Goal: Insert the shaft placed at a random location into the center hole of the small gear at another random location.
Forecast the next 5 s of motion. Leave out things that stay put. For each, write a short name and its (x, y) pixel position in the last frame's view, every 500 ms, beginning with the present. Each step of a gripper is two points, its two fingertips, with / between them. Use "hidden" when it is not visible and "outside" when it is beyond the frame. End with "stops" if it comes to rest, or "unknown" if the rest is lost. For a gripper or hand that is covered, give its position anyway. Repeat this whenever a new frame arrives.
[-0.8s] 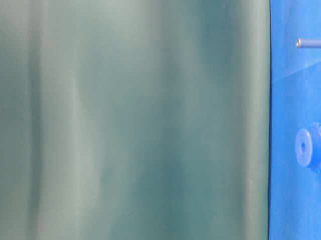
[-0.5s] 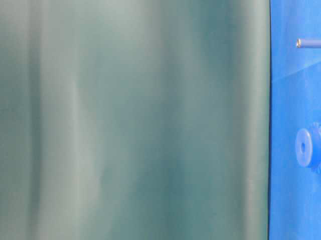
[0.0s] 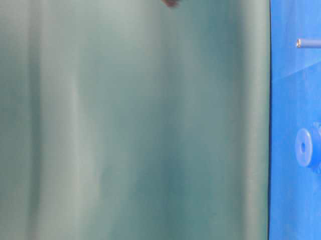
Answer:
light blue metal shaft: (316, 43) (316, 43) (316, 43) (302, 45) (285, 47) (273, 63) (268, 99) (268, 126) (270, 148) (285, 148) (300, 148)
black robot gripper: outside outside (310, 46)/(289, 44) (293, 47)/(278, 46) (271, 49)/(263, 48) (256, 65)/(253, 64) (252, 101)/(250, 99) (252, 129)/(250, 127) (255, 151)/(253, 149) (269, 152)/(266, 149) (285, 152)/(282, 149)

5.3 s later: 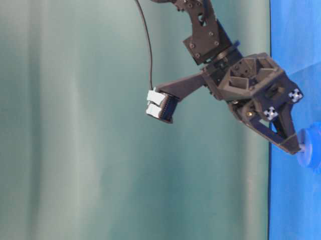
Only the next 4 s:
black robot gripper: (297, 151)/(294, 149) (302, 153)/(298, 150) (302, 154)/(298, 151) (313, 158)/(293, 144) (294, 160)/(272, 143) (233, 157)/(221, 141) (215, 126)/(205, 116) (213, 88)/(203, 85) (211, 50)/(201, 54)

